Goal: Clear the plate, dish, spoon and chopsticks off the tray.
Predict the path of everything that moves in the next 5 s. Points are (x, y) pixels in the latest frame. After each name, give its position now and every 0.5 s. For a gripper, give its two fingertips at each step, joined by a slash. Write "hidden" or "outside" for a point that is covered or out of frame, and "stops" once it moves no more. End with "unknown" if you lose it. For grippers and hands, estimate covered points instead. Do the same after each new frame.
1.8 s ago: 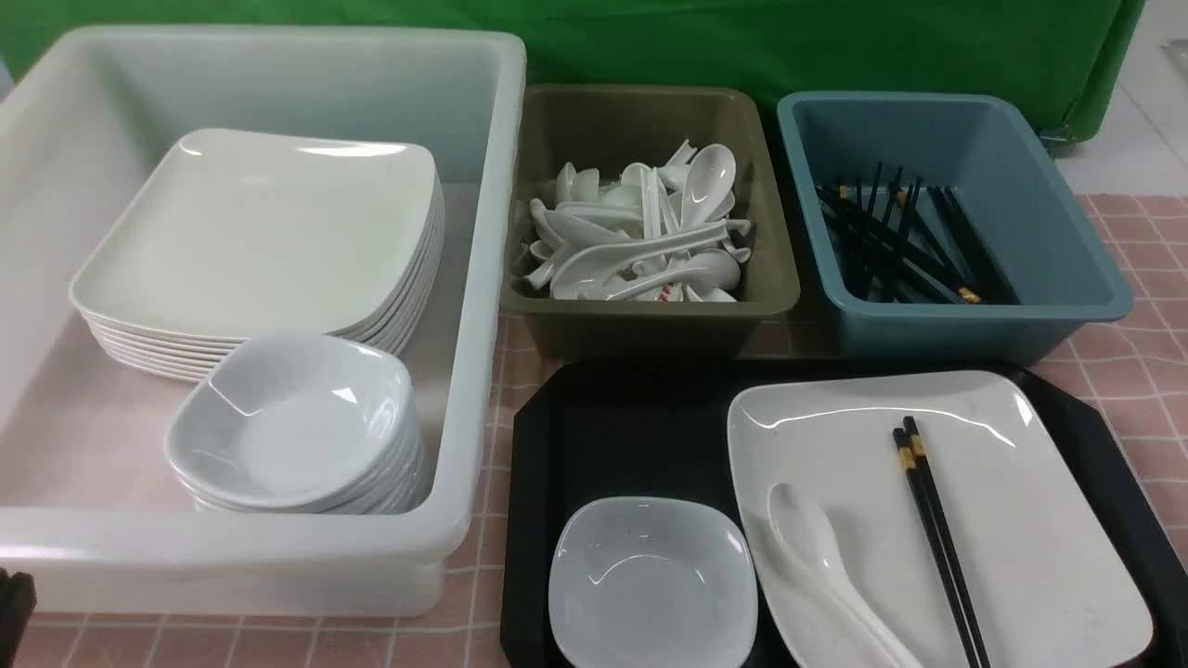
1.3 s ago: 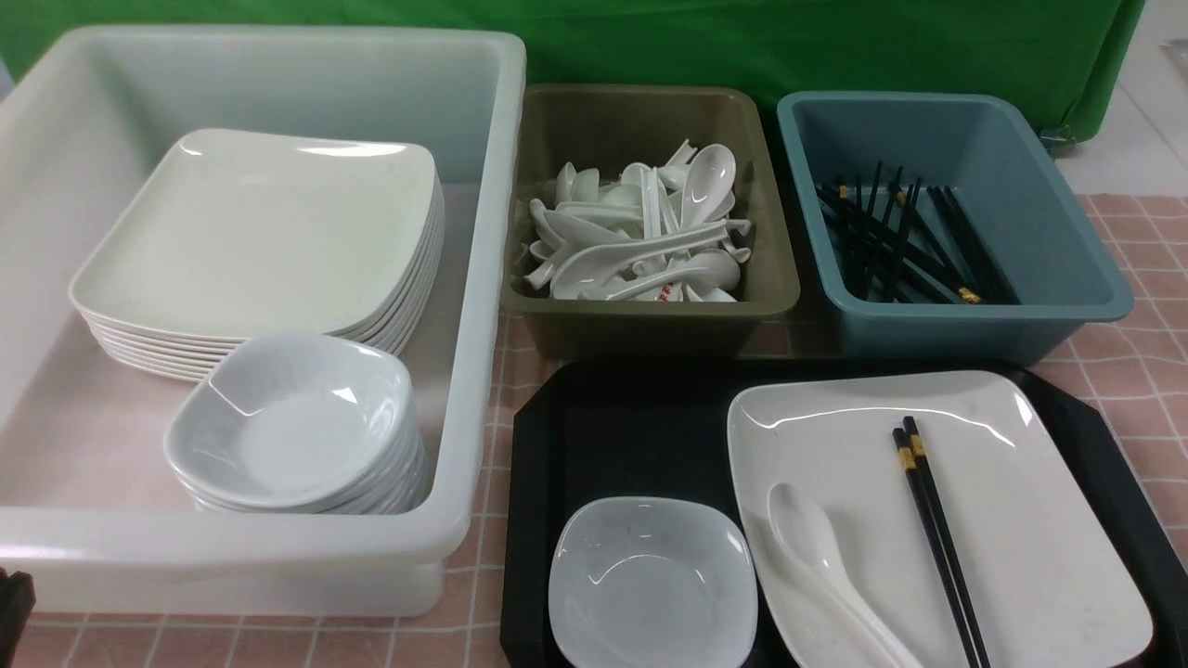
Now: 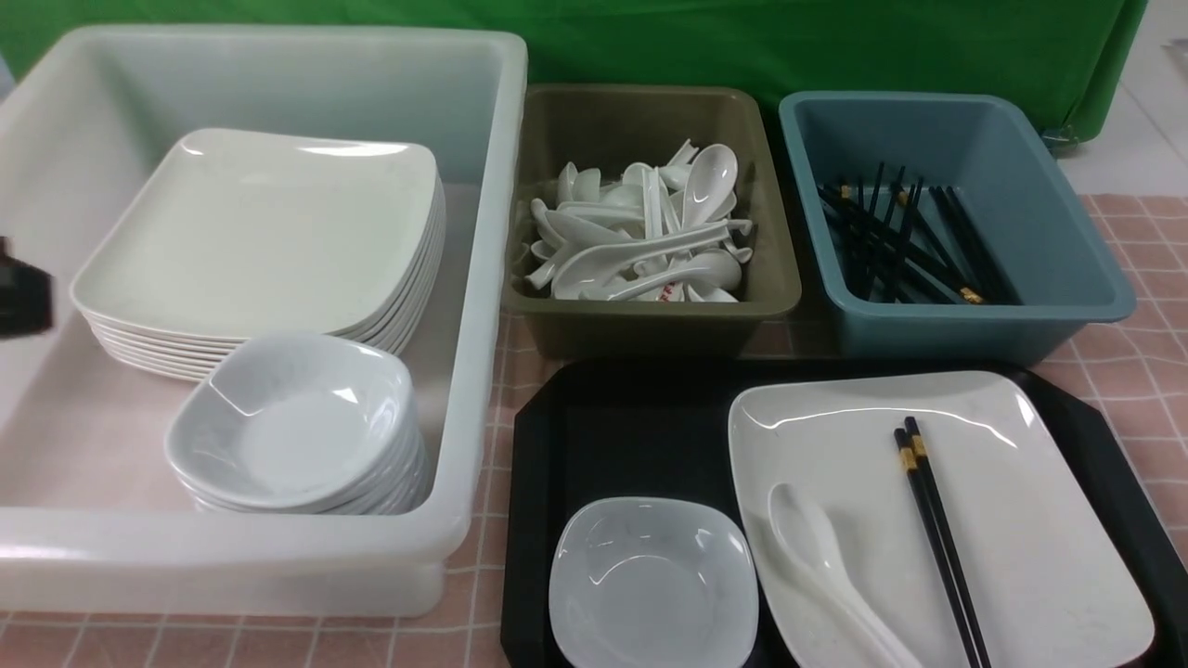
black chopsticks with gold bands: (945, 547) (945, 547) (945, 547) (945, 547) (945, 547) (978, 557) (1045, 473) (1003, 241) (969, 168) (942, 201) (915, 235)
robot's left gripper: (38, 296)/(45, 296) (416, 394)/(417, 394) (694, 420)/(694, 420) (772, 369)/(773, 369) (834, 356)/(835, 357) (833, 359)/(835, 360) (853, 279)/(854, 280) (865, 86)/(867, 86) (854, 136)/(855, 137) (840, 284)/(841, 285) (883, 561)/(886, 566)
robot's right gripper: outside (1103, 483)/(1108, 482) (952, 454)/(1015, 446) (922, 477)/(997, 467) (886, 476)/(959, 465) (916, 485)/(940, 480) (957, 323)/(982, 317) outside (982, 63)/(1018, 65) (1053, 80)/(1093, 78) (1170, 424)/(1175, 422)

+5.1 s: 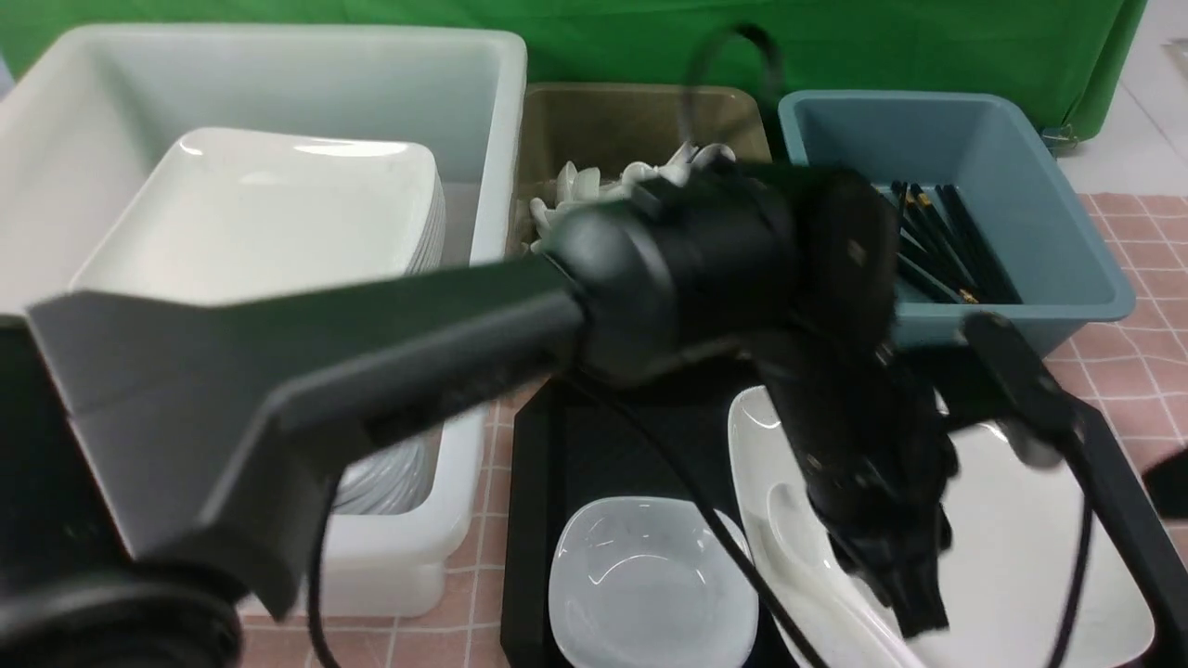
white soup spoon: (834, 572) (834, 572) (838, 576) (813, 346) (709, 144) (715, 223) (724, 247) stops
small white dish: (653, 584) (653, 584) (653, 584) (653, 584) (653, 584) (653, 584) (653, 584) (653, 584) (654, 555) (657, 539) (661, 556)
robot's left gripper: (901, 573)/(905, 584) (903, 599)/outside (899, 630)/(899, 641) (894, 361)/(897, 367) (740, 87)/(745, 89) (650, 152)/(698, 167) (716, 368)/(718, 369) (614, 448)/(649, 499) (609, 482)/(637, 526) (616, 481)/(617, 482) (639, 482)/(649, 494)
robot's right gripper: (1164, 476)/(1168, 475) outside outside outside (1185, 87)/outside (1117, 135)/(1121, 135) (1075, 253)/(1079, 251) (1064, 405)/(1066, 401) (1065, 418)/(1067, 414) stops

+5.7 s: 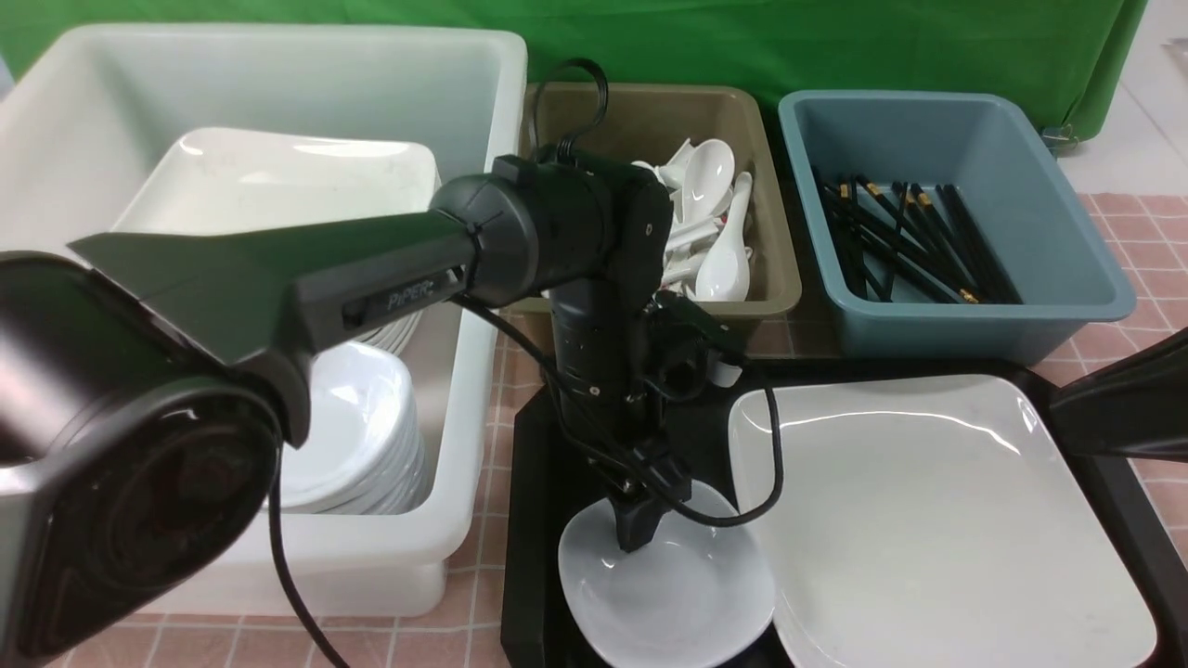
small white dish: (666, 579) (666, 457) (666, 336) (362, 302) (275, 399) (293, 416) (293, 416) hidden hidden (293, 416) (293, 416)
large white square plate: (930, 527) (936, 526) (941, 525) (941, 525) (941, 525) (941, 525) (941, 525) (944, 528) (937, 520) (920, 501) (862, 438)
robot's left gripper: (600, 482)/(644, 533) (650, 513)/(655, 518) (600, 287)/(603, 288) (207, 253)/(210, 253) (206, 355)/(238, 357) (349, 187)/(378, 191) (751, 389)/(778, 400) (740, 406)/(810, 430) (766, 429)/(790, 437) (794, 340)/(799, 342) (780, 227)/(785, 229)
robot's right gripper: (1067, 420)/(1069, 415) (1067, 418)/(1069, 414) (1067, 341)/(1069, 337) (794, 278)/(797, 273) (779, 259)/(783, 254) (1102, 184)/(1106, 181) outside outside outside outside outside

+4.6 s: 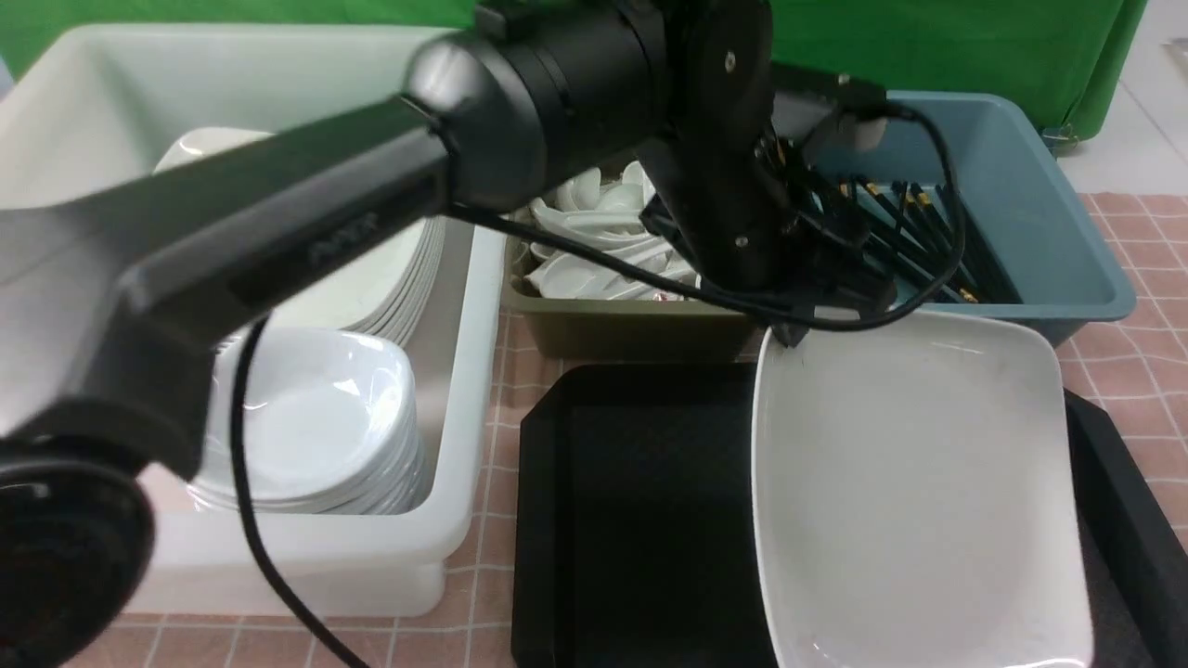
large white square plate: (917, 497) (848, 423) (780, 349) (658, 163) (396, 22) (196, 37) (193, 107) (219, 161) (241, 210) (251, 216) (260, 228)
robot's left gripper: (795, 317)/(799, 319) (775, 205)/(779, 207) (738, 134)/(742, 136) outside outside outside (6, 14)/(9, 10) (21, 140)/(24, 138) (54, 227)/(63, 222) (65, 292)/(124, 264) outside
robot's right gripper: outside outside outside (1178, 223)/(1182, 220) (921, 138)/(924, 134) (715, 67)/(719, 64) (654, 84)/(659, 81) (650, 81)/(655, 78) (652, 90)/(657, 87) (658, 121)/(662, 118) outside

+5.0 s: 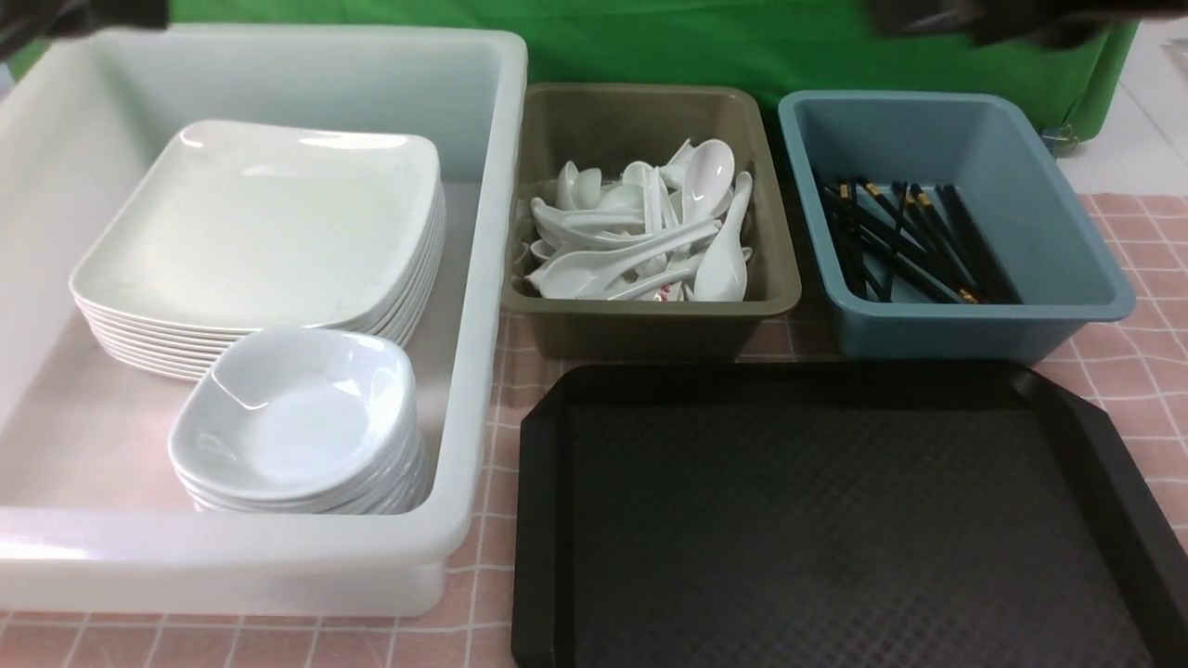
robot's left gripper: outside (181, 269)/(181, 269) (153, 514)/(155, 515) (136, 498)/(138, 499) (130, 511)/(133, 513) (23, 566)/(27, 567) (25, 581)/(29, 581) stops

